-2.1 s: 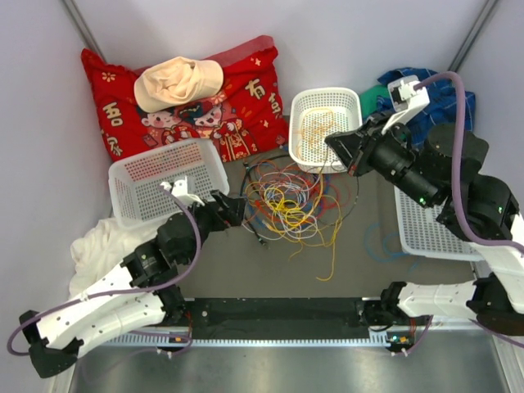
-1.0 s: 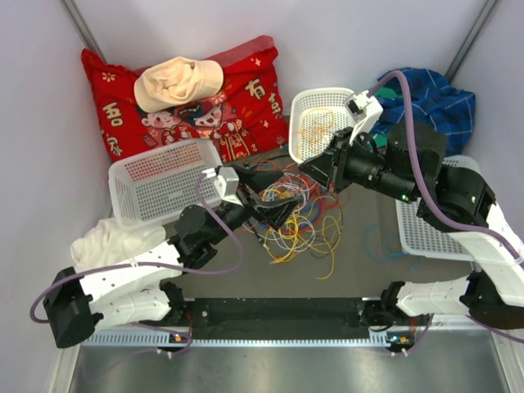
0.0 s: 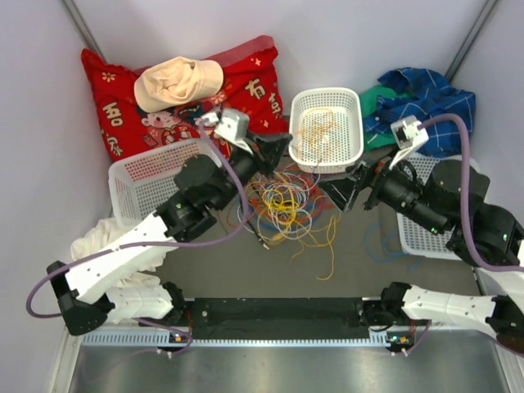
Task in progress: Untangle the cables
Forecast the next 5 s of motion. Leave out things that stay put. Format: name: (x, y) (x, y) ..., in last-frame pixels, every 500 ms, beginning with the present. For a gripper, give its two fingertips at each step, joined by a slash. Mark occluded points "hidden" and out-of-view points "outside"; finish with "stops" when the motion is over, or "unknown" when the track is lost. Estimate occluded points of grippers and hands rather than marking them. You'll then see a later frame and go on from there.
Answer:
thin black cable: (291, 187) (285, 169) (278, 160) (263, 157) (250, 154) (250, 154) (247, 152) (237, 146) (217, 137) (203, 132) (180, 152)
bright yellow cable: (282, 208) (270, 214) (265, 219) stops
thick yellow ethernet cable: (280, 219) (269, 205) (254, 219) (244, 245) stops
thin amber-yellow cable: (309, 233) (301, 228) (296, 227) stops
thin white cable: (282, 211) (277, 213) (274, 217) (274, 221) (274, 221) (274, 221) (275, 222) (276, 223) (278, 226) stops
thick red ethernet cable: (291, 200) (288, 204) (290, 214) (293, 223) stops
robot's left gripper: (290, 135)/(290, 135) (272, 86)/(272, 86) (279, 96)/(279, 96) (261, 90)/(261, 90) (238, 69)/(238, 69) (241, 71)/(241, 71) (241, 72)/(241, 72) (222, 64)/(222, 64) (193, 59)/(193, 59) (159, 63)/(159, 63) (143, 102)/(143, 102)
robot's right gripper: (317, 181)/(344, 168) (299, 202)/(324, 189) (276, 188)/(300, 177) (305, 186)/(331, 179) (290, 202)/(311, 191) (272, 233)/(288, 220) (259, 219)/(259, 219) (303, 234)/(303, 234) (306, 244)/(306, 244) (304, 243)/(304, 243) (302, 235)/(302, 235)

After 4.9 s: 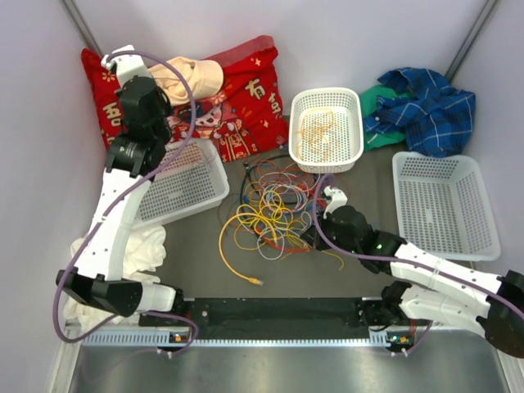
thin black cable: (182, 143) (174, 178) (176, 182) stops
bright yellow cable: (269, 219) (269, 219) (269, 219) (272, 219) (276, 219) (278, 219) (282, 221) (282, 221) (282, 221) (280, 221) (278, 223)
thin amber-yellow cable: (296, 231) (296, 231) (296, 231) (296, 225) (295, 220) (296, 219) (298, 227) stops
thin white cable: (280, 226) (280, 226) (280, 226) (288, 212) (296, 198) (299, 196) (308, 196) (311, 203) (311, 206) (302, 227) (294, 235)
fine yellow wire: (282, 219) (282, 219) (282, 219) (286, 219) (290, 219) stops
robot's left gripper: (147, 93)/(147, 93) (141, 146)/(158, 137) (158, 152)/(184, 136) (239, 212)/(266, 208) (264, 210)/(284, 210) (278, 194)/(291, 203) (261, 210)/(285, 210) (247, 214)/(271, 212) (273, 205)/(293, 220) (250, 212)/(275, 218) (229, 221)/(253, 220)
robot's right gripper: (302, 235)/(302, 235) (303, 235)/(303, 235) (303, 234)/(303, 234) (304, 224)/(304, 224) (314, 190)/(314, 190) (319, 197)/(319, 197) (334, 171)/(334, 171) (340, 158)/(340, 158) (329, 167)/(329, 167) (300, 203)/(301, 203) (272, 205)/(292, 199)

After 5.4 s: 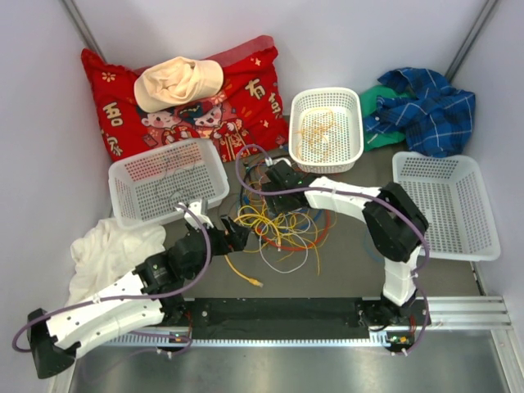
bright yellow cable: (277, 223) (280, 218) (297, 208) (317, 199) (335, 189) (353, 179) (329, 134) (334, 94) (319, 141) stops
thin white cable: (287, 242) (290, 240) (298, 245) (303, 249) stops
robot's left gripper: (225, 231)/(248, 228) (222, 232)/(245, 228) (226, 206)/(248, 208) (269, 195)/(289, 207) (287, 190)/(305, 204) (290, 193)/(308, 206) (256, 217)/(276, 221) (234, 226)/(253, 226) (234, 232)/(253, 232) (227, 231)/(248, 228) (226, 234)/(247, 230)
robot's right gripper: (273, 211)/(291, 206) (285, 213)/(285, 213) (315, 176)/(315, 176) (327, 181)/(327, 181) (342, 161)/(342, 161) (363, 133)/(363, 133) (352, 99)/(352, 99) (356, 45)/(356, 45) (322, 102)/(348, 109) (302, 202)/(326, 199) (295, 239)/(317, 234)

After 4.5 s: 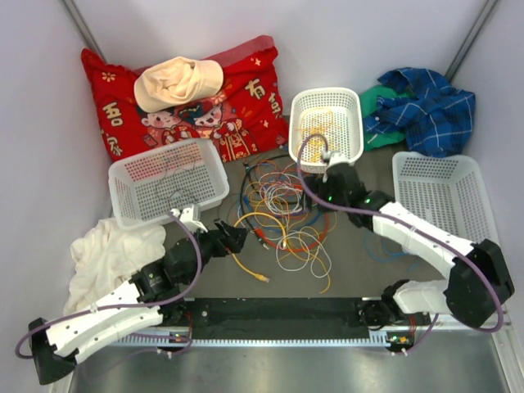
thin amber-yellow cable: (298, 236) (298, 236) (296, 235) (296, 220) (296, 226) (295, 230) (294, 223) (282, 213) (282, 213) (282, 213) (309, 181)
thin white cable: (303, 250) (303, 250) (290, 243) (286, 206) (289, 214) (289, 220) (279, 204) (275, 184) (282, 182) (283, 178) (279, 187)
thick red ethernet cable: (296, 222) (296, 222) (293, 217) (287, 196) (290, 203) (290, 207) (291, 216) (290, 214) (290, 218) (290, 217) (291, 222)
robot's left gripper: (227, 231)/(248, 228) (226, 234)/(247, 230) (223, 231)/(244, 228) (217, 198)/(238, 203) (257, 196)/(277, 212) (276, 196)/(294, 211) (278, 178)/(278, 178) (266, 145)/(266, 145) (279, 151)/(279, 151) (281, 145)/(281, 145) (262, 150)/(262, 150)
robot's right gripper: (302, 202)/(326, 200) (295, 239)/(317, 234) (295, 237)/(295, 237) (304, 186)/(304, 186) (300, 205)/(300, 205) (293, 211)/(293, 211) (300, 213)/(316, 205) (309, 215)/(327, 206) (289, 218)/(303, 208) (275, 224)/(287, 216) (295, 201)/(295, 201)

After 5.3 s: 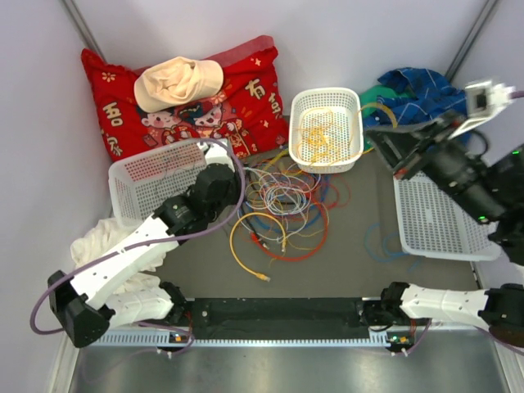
thin amber-yellow cable: (340, 143) (359, 128) (337, 122) (332, 119) (321, 124) (301, 133) stops
thin white cable: (274, 201) (271, 210) (270, 213) (270, 213) (270, 213) (270, 213) (270, 213) (270, 213) (267, 214) (265, 213) (274, 210)
fine yellow wire: (288, 221) (288, 223) (288, 223) (288, 223) (288, 223) (288, 223) (288, 223) (288, 223) (286, 217) (282, 203) (284, 200)
robot's left gripper: (245, 183)/(245, 183) (234, 204)/(255, 202) (224, 208)/(251, 205) (210, 222)/(236, 217) (208, 230)/(233, 225) (212, 232)/(236, 226) (215, 238)/(238, 229) (216, 238)/(239, 230) (213, 238)/(235, 230) (215, 223)/(238, 217) (222, 196)/(241, 195)
robot's right gripper: (363, 129)/(363, 129) (350, 107)/(350, 107) (335, 78)/(335, 78) (331, 67)/(331, 67) (316, 80)/(341, 86) (305, 148)/(332, 151) (299, 236)/(321, 232) (280, 231)/(304, 226) (283, 226)/(283, 226) (283, 186)/(283, 186) (296, 196)/(296, 196)

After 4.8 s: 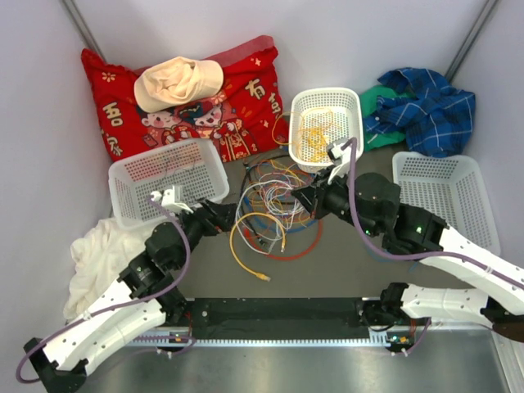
thin white cable: (266, 211) (279, 214) (282, 228) (282, 223) (275, 206) (265, 196) (268, 205) (301, 192) (347, 167) (398, 186) (421, 200)
fine yellow wire: (282, 192) (285, 206) (285, 209) (286, 209) (298, 214) (300, 229) (302, 235) stops
robot's left gripper: (218, 206)/(238, 202) (226, 194)/(245, 196) (248, 203)/(264, 210) (264, 210)/(267, 211) (256, 186)/(256, 186) (248, 151)/(248, 151) (272, 165)/(272, 165) (279, 175)/(279, 175) (222, 181)/(248, 179) (207, 205)/(232, 197) (214, 217)/(239, 208)
robot's right gripper: (293, 190)/(293, 190) (298, 197)/(298, 197) (298, 199)/(298, 199) (298, 202)/(298, 202) (319, 202)/(323, 200) (309, 217)/(328, 207) (282, 203)/(301, 190) (283, 184)/(283, 184) (352, 148)/(352, 148) (426, 167)/(426, 167) (455, 184)/(455, 184)

